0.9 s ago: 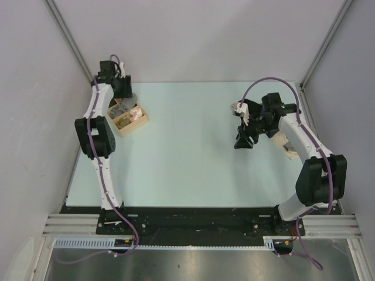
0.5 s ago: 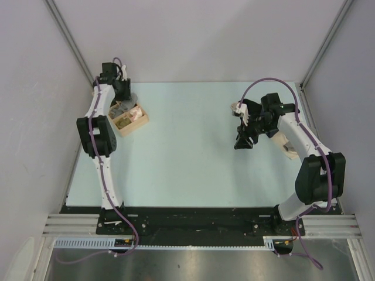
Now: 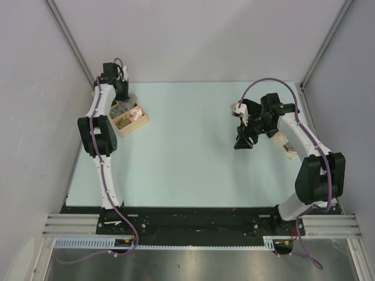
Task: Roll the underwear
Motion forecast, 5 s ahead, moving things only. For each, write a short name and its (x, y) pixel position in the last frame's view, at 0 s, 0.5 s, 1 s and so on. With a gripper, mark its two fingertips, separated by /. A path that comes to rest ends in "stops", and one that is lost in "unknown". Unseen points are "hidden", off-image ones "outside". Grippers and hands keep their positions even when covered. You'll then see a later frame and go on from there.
wooden compartment box: (120, 108) (120, 108) (120, 108) (120, 108) (119, 109) (118, 113) (118, 118) (117, 121) (118, 123) stops
rolled grey underwear: (129, 102) (128, 102) (128, 103) (128, 104) (127, 106) (126, 111) (126, 115) (126, 118) stops
robot's left gripper: (127, 101)/(127, 101) (127, 103)/(127, 103) (126, 104)/(126, 104) (126, 104)/(126, 104) (125, 107)/(125, 107) (125, 112)/(125, 112) (125, 119)/(125, 119) (120, 122)/(125, 121) (121, 121)/(126, 120) (126, 127)/(127, 127) (126, 131)/(128, 130)

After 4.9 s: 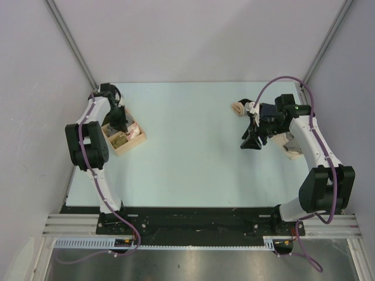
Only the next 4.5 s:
robot's left gripper: (126, 131)/(127, 131) (126, 127)/(129, 126) (126, 120)/(128, 119) (123, 122)/(124, 121) (124, 124)/(124, 124) (125, 127)/(125, 127) (120, 122)/(123, 121) (121, 111)/(138, 108) (119, 113)/(138, 117) (132, 120)/(150, 127)
robot's right gripper: (241, 147)/(242, 139) (241, 147)/(242, 139) (241, 147)/(242, 140) (240, 148)/(241, 140) (240, 148)/(241, 140) (241, 147)/(242, 140) (242, 147)/(243, 139) (246, 137)/(250, 129) (279, 100)/(300, 95) (294, 99)/(319, 100)

